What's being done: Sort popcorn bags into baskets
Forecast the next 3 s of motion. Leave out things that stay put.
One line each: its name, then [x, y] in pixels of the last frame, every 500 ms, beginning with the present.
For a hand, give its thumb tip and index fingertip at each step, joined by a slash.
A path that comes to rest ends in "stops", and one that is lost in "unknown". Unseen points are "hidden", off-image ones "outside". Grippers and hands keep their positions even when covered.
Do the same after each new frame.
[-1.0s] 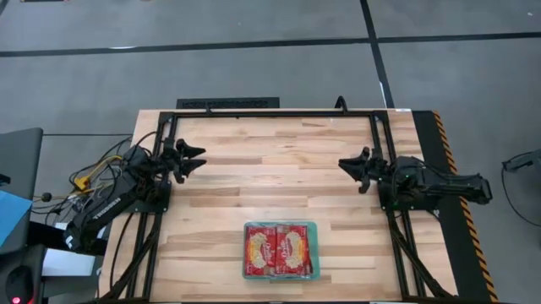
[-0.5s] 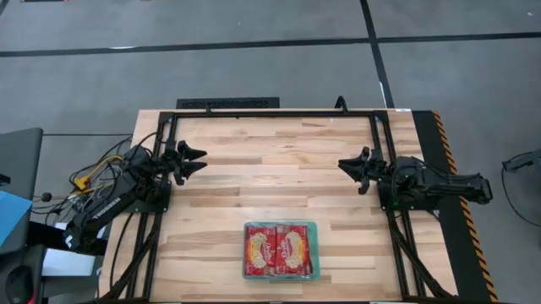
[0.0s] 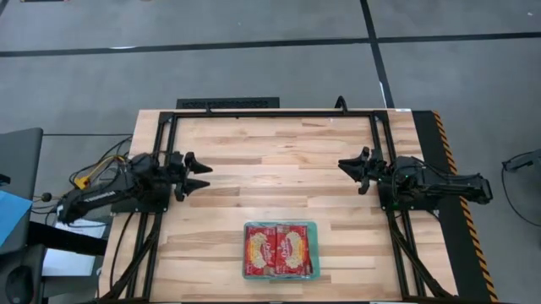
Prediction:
human hand: outside outside outside outside [2, 297]/[19, 289] [7, 282]/[26, 275] [9, 276]/[29, 270]

